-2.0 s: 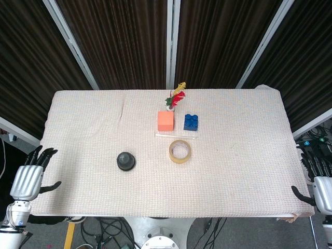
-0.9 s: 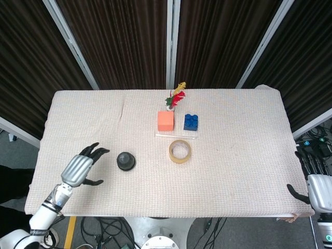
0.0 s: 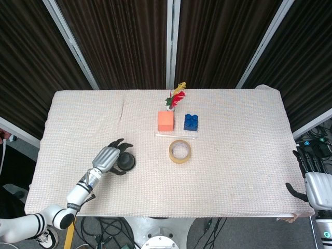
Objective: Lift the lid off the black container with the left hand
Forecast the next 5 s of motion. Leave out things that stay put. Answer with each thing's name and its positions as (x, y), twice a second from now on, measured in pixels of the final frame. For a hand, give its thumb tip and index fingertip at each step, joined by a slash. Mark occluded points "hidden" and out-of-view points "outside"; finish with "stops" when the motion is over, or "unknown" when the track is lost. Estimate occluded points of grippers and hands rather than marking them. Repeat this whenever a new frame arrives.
black dome lid: (126, 160) (126, 160) (126, 160) (126, 160) (126, 160) (126, 160) (124, 159) (119, 155) (113, 145) (114, 135) (116, 134)
black round base with dice: (127, 162) (127, 162) (127, 162) (127, 162) (127, 162) (126, 162) (124, 160) (120, 156) (114, 146) (115, 137) (117, 136)
left robot hand: (126, 173)/(133, 146) (126, 173)/(132, 146) (126, 172)/(131, 146) (127, 173)/(133, 147) (128, 173)/(134, 147) (128, 172)/(134, 147) (126, 170)/(131, 148) (122, 166)/(127, 146) (115, 157)/(121, 137) (117, 148)/(122, 127) (118, 147)/(123, 126)
right robot hand: (286, 184)/(293, 151) (286, 184)/(293, 151) (287, 184)/(294, 151) (288, 184)/(294, 152) (289, 185)/(296, 152) (290, 185)/(298, 152) (291, 185)/(299, 153) stops

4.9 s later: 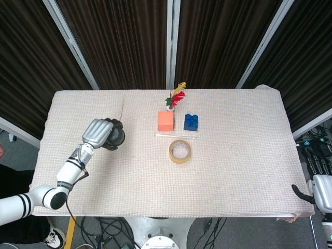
black dome lid: (115, 135) (118, 129) (116, 131) (118, 143) (127, 144) (109, 126) (130, 143) (133, 141) (130, 137) (128, 138) (139, 149)
black round base with dice: (116, 137) (119, 131) (117, 133) (118, 145) (128, 146) (110, 128) (131, 144) (134, 143) (130, 139) (129, 140) (139, 151)
left robot hand: (117, 148)/(122, 128) (121, 143)/(126, 121) (119, 144)/(124, 123) (119, 155)/(125, 136) (128, 157)/(136, 136) (112, 138)/(116, 118) (131, 156)/(138, 135) (133, 154)/(141, 133) (129, 150)/(138, 129) (128, 151)/(137, 131) (136, 161)/(149, 143)

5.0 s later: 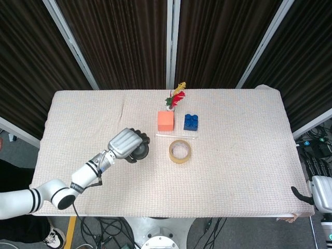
black dome lid: (139, 149) (115, 137) (134, 138) (147, 152) (121, 126) (140, 149) (136, 154) (133, 157) stops
black round base with dice: (139, 151) (116, 140) (135, 140) (148, 153) (122, 128) (141, 150) (136, 155) (133, 158) stops
left robot hand: (136, 161)/(149, 143) (118, 149)/(122, 130) (136, 151)/(143, 130) (147, 164)/(157, 144) (124, 138)/(128, 118) (140, 161)/(150, 142) (135, 165)/(144, 146) (133, 168)/(141, 150) (133, 169)/(141, 151) (133, 168)/(142, 150) (130, 167)/(140, 149)

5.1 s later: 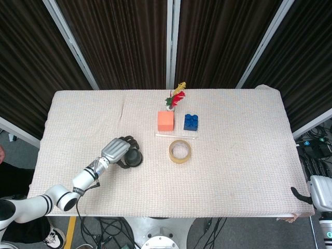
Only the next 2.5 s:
black dome lid: (133, 157) (133, 156) (132, 153) (129, 146) (121, 139) (118, 136)
left robot hand: (129, 167)/(139, 149) (129, 166)/(139, 149) (127, 163)/(138, 145) (123, 154)/(132, 135) (113, 143)/(120, 119) (97, 139)/(101, 111)

